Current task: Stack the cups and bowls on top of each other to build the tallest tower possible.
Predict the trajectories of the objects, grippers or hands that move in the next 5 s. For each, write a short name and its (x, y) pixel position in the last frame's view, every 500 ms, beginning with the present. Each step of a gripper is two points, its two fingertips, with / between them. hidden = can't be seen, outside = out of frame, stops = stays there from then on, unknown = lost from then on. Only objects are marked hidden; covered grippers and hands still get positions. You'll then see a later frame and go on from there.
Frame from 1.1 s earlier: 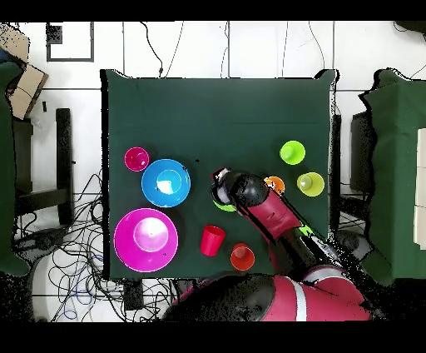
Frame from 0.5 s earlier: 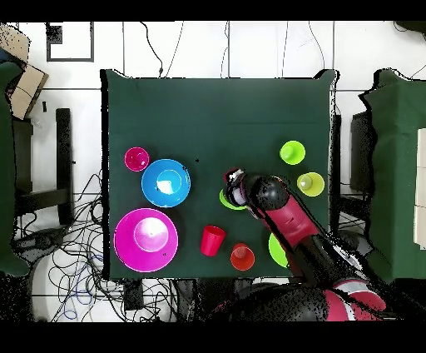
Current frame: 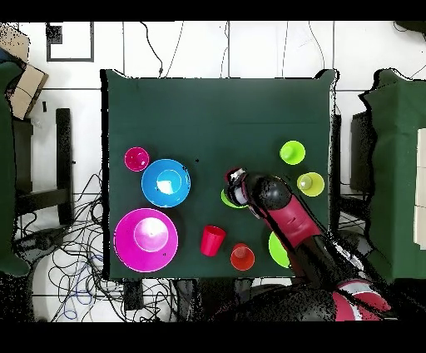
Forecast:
small green bowl: (238, 193) (236, 191) (233, 189) (230, 189) (226, 189) (222, 190) (217, 195) (214, 199) (213, 201) (212, 204) (223, 202)
gripper: (233, 182)/(233, 182) (231, 180)/(231, 180) (229, 177)/(229, 177) (224, 178)/(224, 178) (221, 177)/(221, 177) (218, 177)/(218, 177) (212, 182)/(212, 182) (208, 186)/(208, 186) (208, 187)/(208, 187) (206, 191)/(206, 191) (216, 189)/(216, 189)

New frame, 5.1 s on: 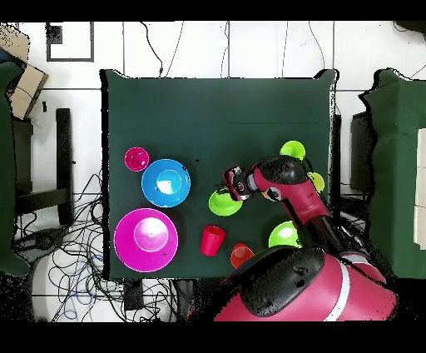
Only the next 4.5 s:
small green bowl: (226, 201) (234, 199) (240, 198) (243, 198) (244, 198) (244, 195) stops
gripper: (220, 188)/(220, 188) (230, 185)/(230, 185) (233, 186)/(233, 186) (238, 184)/(238, 184) (239, 185)/(239, 185) (237, 179)/(241, 191) (237, 178)/(241, 190) (236, 176)/(240, 188) (234, 175)/(239, 187) (231, 174)/(238, 186)

